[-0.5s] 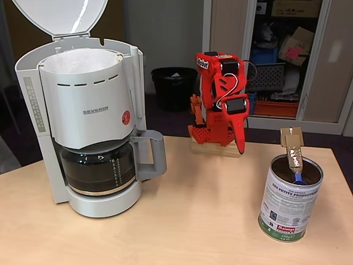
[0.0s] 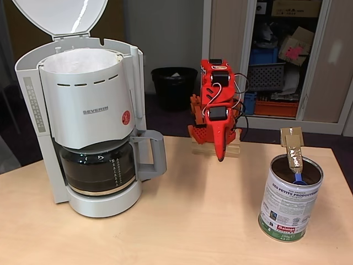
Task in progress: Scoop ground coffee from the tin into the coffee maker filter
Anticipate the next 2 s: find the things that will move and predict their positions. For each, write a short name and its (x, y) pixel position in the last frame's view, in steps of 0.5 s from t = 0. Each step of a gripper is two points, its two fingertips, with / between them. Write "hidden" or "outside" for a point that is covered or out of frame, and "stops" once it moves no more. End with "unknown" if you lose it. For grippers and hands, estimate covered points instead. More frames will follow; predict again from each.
gripper: (222, 160)/(222, 160) (214, 160)/(214, 160) (207, 162)/(207, 162) (206, 168)/(206, 168) (206, 169)/(206, 169)

